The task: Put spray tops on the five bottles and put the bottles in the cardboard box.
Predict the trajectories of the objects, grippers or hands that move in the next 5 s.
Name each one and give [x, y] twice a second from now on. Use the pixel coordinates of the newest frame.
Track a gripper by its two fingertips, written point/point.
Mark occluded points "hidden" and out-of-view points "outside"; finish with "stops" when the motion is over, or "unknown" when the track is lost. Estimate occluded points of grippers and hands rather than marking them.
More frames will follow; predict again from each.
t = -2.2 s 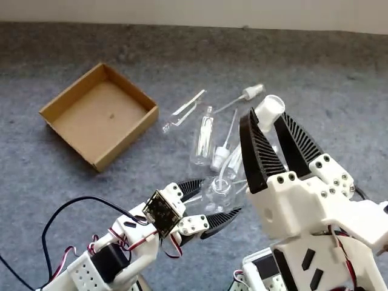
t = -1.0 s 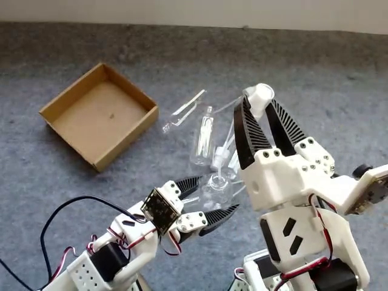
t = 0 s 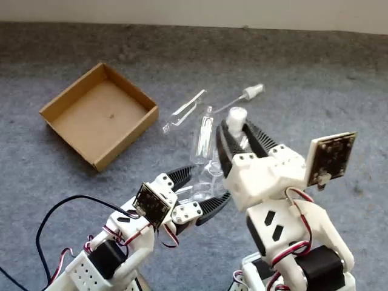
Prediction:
clear plastic bottle: [208, 181] [207, 180] [208, 180] [209, 180] [210, 180] [210, 178] [206, 172] [192, 161] [168, 144] [158, 133] [170, 138]
white spray top: [232, 130] [223, 147] [228, 156] [224, 159] [219, 161] [214, 161] [210, 154] [197, 138] [171, 119] [151, 111] [164, 116]
left gripper: [196, 165]/[233, 191] [196, 165]/[233, 191] [198, 165]/[234, 190] [198, 164]/[234, 189] [198, 163]/[235, 188] [196, 161]/[234, 186] [189, 157]/[229, 179] [175, 149]/[217, 165] [150, 135]/[196, 144] [136, 123]/[185, 127] [147, 128]/[196, 135]
right gripper: [222, 121]/[245, 121] [211, 137]/[237, 133] [244, 134]/[273, 129] [278, 124]/[298, 123] [252, 120]/[264, 120] [233, 116]/[238, 117] [241, 111]/[245, 111] [254, 118]/[258, 118] [238, 140]/[242, 139] [201, 161]/[205, 159] [181, 181]/[184, 179]

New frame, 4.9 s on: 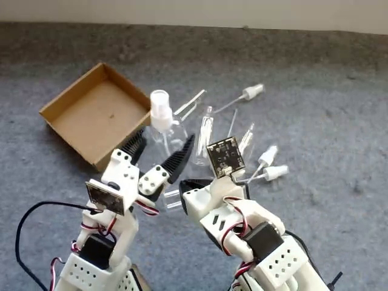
clear plastic bottle: [169, 137] [176, 142] [184, 146] [182, 146] [165, 136] [147, 127] [125, 116] [105, 99] [98, 84] [98, 82] [99, 79]
white spray top: [162, 115] [171, 121] [181, 126] [178, 128] [155, 125] [132, 121] [112, 109] [96, 78] [89, 55] [89, 53] [90, 52]
left gripper: [145, 127]/[195, 134] [155, 130]/[204, 141] [165, 133]/[213, 147] [162, 133]/[210, 147] [142, 126]/[190, 135] [122, 120]/[170, 123] [101, 112]/[149, 109] [81, 97]/[129, 92] [75, 82]/[118, 78] [77, 78]/[116, 74] [79, 73]/[114, 69]
right gripper: [180, 182]/[184, 180] [183, 178]/[186, 176] [185, 175]/[189, 173] [189, 170]/[193, 168] [194, 164]/[198, 162] [198, 158]/[203, 157] [201, 155]/[206, 153] stops

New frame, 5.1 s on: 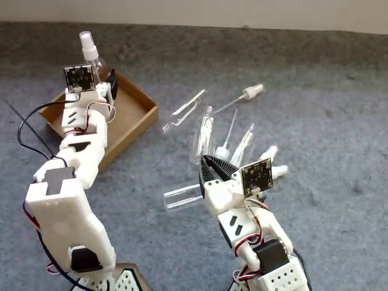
left gripper: [79, 72]/[113, 69] [81, 71]/[114, 68] [82, 71]/[115, 68] [82, 72]/[116, 68] [80, 76]/[119, 72] [74, 82]/[119, 79] [71, 82]/[126, 81] [66, 94]/[127, 94] [96, 111]/[156, 118] [133, 128]/[191, 143] [166, 139]/[220, 159]
right gripper: [202, 156]/[206, 155] [202, 156]/[206, 155] [202, 156]/[206, 155] [202, 156]/[206, 155] [202, 156]/[206, 155] [202, 156]/[206, 155] [202, 156]/[206, 155] [224, 149]/[228, 148] [241, 143]/[246, 143] [254, 139]/[258, 139] [264, 136]/[267, 135]

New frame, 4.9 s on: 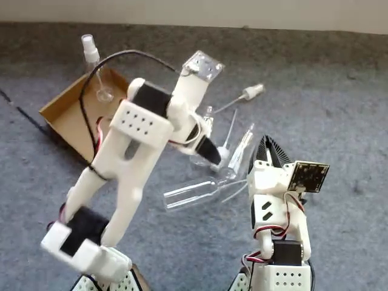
clear plastic bottle: [204, 138] [204, 138] [204, 138] [198, 137] [195, 132] [204, 120] [202, 113] [183, 135] [159, 162] [131, 194] [128, 206]
clear plastic bottle: [239, 154] [239, 154] [239, 154] [236, 153] [230, 150] stops
white spray top: [223, 151] [223, 151] [223, 151] [220, 150] [214, 148] stops
left gripper: [164, 142]/[219, 163] [174, 129]/[224, 145] [177, 127]/[222, 141] [180, 130]/[215, 141] [185, 128]/[210, 138] [194, 115]/[222, 125] [190, 108]/[220, 120] [171, 127]/[200, 143] [148, 154]/[175, 172] [122, 186]/[146, 204] [118, 196]/[142, 215]

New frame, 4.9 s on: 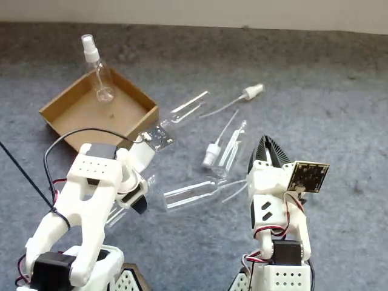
clear plastic bottle: [127, 203] [135, 217] [135, 217] [132, 215] [133, 198] [141, 181] [141, 167] [142, 156] [145, 149] [147, 142] [143, 144]
left gripper: [118, 196]/[141, 214] [115, 196]/[147, 221] [119, 200]/[155, 226] [125, 202]/[149, 219] [126, 186]/[150, 202] [131, 168]/[157, 187] [125, 158]/[160, 176] [123, 150]/[164, 164] [127, 141]/[167, 153] [130, 133]/[171, 141] [126, 136]/[167, 141]
right gripper: [264, 136]/[267, 135] [264, 136]/[267, 135] [264, 136]/[267, 135] [264, 136]/[267, 135] [264, 136]/[267, 135] [264, 136]/[267, 135] [263, 136]/[267, 136] [264, 137]/[269, 136] [267, 139]/[276, 138] [270, 140]/[282, 139] [268, 148]/[288, 151]

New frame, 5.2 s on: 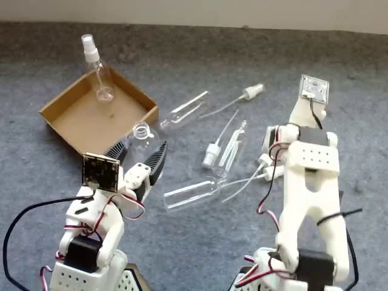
clear plastic bottle: [142, 144] [137, 144] [137, 144] [138, 144] [142, 147] [165, 159] [169, 154] [188, 164] [216, 188] [220, 195] [220, 195]
white spray top: [262, 164] [262, 164] [262, 164] [262, 164] [261, 156] [267, 126] [259, 101] [258, 95] [266, 107] [262, 120] [249, 112]
left gripper: [124, 138]/[166, 141] [120, 138]/[161, 140] [121, 138]/[161, 140] [123, 139]/[161, 141] [128, 140]/[166, 144] [152, 150]/[189, 158] [154, 145]/[194, 152] [174, 152]/[213, 166] [203, 171]/[240, 196] [208, 179]/[244, 206] [208, 179]/[244, 206]
right gripper: [267, 152]/[291, 155] [263, 154]/[285, 162] [261, 152]/[282, 162] [257, 154]/[275, 162] [256, 149]/[271, 155] [258, 123]/[278, 126] [250, 95]/[271, 97] [247, 86]/[271, 90] [253, 99]/[282, 101] [245, 116]/[277, 113] [234, 109]/[263, 106]

